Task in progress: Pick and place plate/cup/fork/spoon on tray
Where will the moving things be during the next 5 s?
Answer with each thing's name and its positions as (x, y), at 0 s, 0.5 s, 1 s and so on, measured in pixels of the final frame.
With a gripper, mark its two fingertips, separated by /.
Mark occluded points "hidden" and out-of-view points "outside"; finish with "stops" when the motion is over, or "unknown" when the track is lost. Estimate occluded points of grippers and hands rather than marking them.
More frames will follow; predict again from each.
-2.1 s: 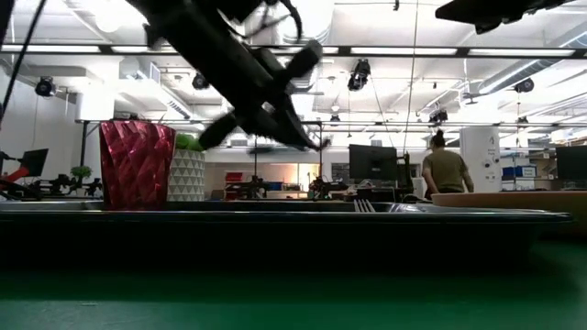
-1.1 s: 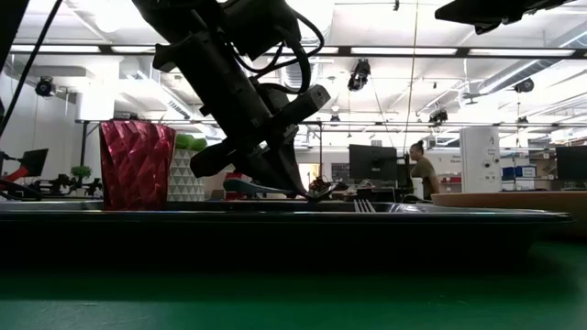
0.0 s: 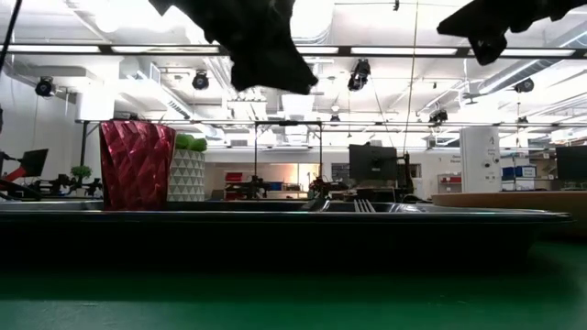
left gripper: (306, 93)/(317, 82) (299, 82)/(307, 72) (292, 80)/(298, 73) (280, 99)/(285, 93) (260, 125)/(266, 120) (252, 152)/(258, 146) (262, 178)/(268, 173) (272, 205)/(279, 200) (258, 145)/(264, 140) (238, 65)/(243, 58) (206, 7)/(210, 2)
right gripper: (438, 25)/(438, 33) (432, 73)/(433, 81) (427, 113)/(430, 121) (416, 127)/(419, 134) (392, 120)/(395, 127) (375, 114)/(378, 121) (368, 110)/(371, 116) (360, 105)/(364, 112) (332, 111)/(337, 118) (299, 120)/(304, 126) (287, 149)/(294, 155)

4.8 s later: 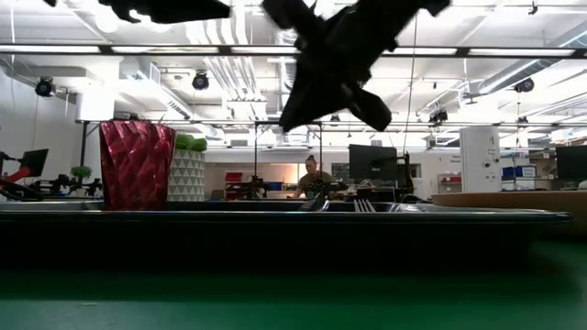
metal spoon: (301, 207) (301, 207) (301, 207) (301, 207) (301, 207) (301, 207) (282, 204) (310, 202) (316, 205) stops
left gripper: (227, 16)/(231, 9) (193, 7)/(196, 1) (181, 8)/(183, 2) (179, 10)/(182, 4) (179, 14)/(182, 7) (179, 18)/(182, 11) stops
right gripper: (280, 125)/(285, 131) (274, 178)/(286, 181) (266, 199)/(291, 204) (271, 209)/(299, 214) (278, 216)/(298, 219) (284, 218)/(297, 220) (282, 212)/(290, 212) (304, 210)/(311, 208) (320, 218)/(329, 218) (318, 219)/(332, 219) (309, 171)/(334, 175)

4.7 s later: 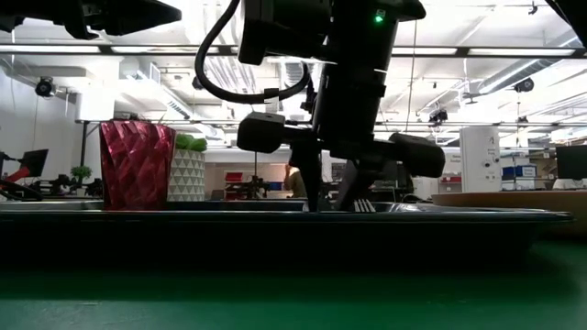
tan plate: (537, 212) (537, 212) (537, 212) (537, 212) (537, 212) (540, 206) (540, 171) (529, 123) (416, 100) (278, 84) (191, 84)
left gripper: (179, 19)/(182, 12) (180, 22)/(182, 15) (184, 25)/(187, 17) (187, 10)/(190, 5) (188, 4)/(191, 0) (188, 4)/(191, 0) (188, 4)/(191, 0) (188, 4)/(191, 0) (188, 3)/(191, 0) (188, 2)/(191, 0) outside
right gripper: (313, 218)/(338, 219) (306, 139)/(331, 146) (455, 149)/(473, 155) (513, 162)/(531, 169) (551, 201)/(568, 210) (563, 213)/(575, 222) (541, 151)/(549, 157) (510, 88)/(516, 94) (427, 75)/(432, 82) (331, 74)/(336, 82) (279, 81)/(286, 89)

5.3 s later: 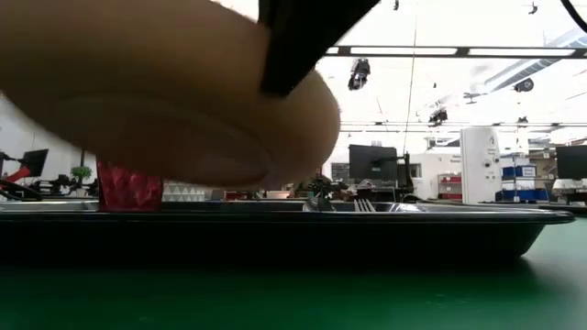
tan plate: (163, 89) (129, 127) (127, 177) (127, 201) stops
left gripper: outside outside outside outside outside outside (191, 0)/(194, 0) (171, 0)/(173, 0) (153, 5)/(155, 3) (151, 33)/(151, 25) (160, 50)/(160, 43)
right gripper: (267, 88)/(276, 95) (229, 146)/(236, 153) (234, 149)/(249, 158) (246, 102)/(260, 108) (254, 88)/(261, 91) (289, 93)/(294, 98) (353, 63)/(357, 69) (410, 45)/(412, 52) (461, 31)/(463, 37) (472, 44)/(473, 51) (468, 70)/(469, 77)

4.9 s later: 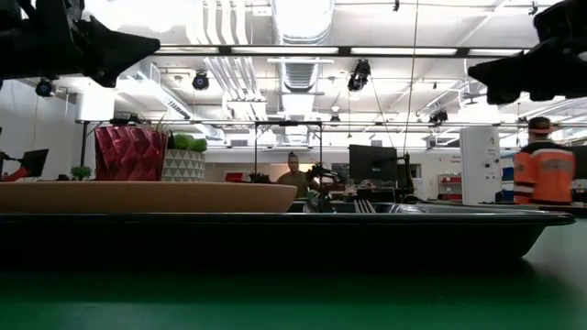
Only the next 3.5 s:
red faceted cup: (129, 171) (129, 171) (129, 171) (129, 171) (135, 171) (143, 171) stops
left gripper: (160, 48)/(159, 40) (166, 66)/(166, 59) (171, 85)/(171, 78) (174, 115)/(174, 109) (174, 123)/(174, 117) (173, 133)/(174, 126) stops

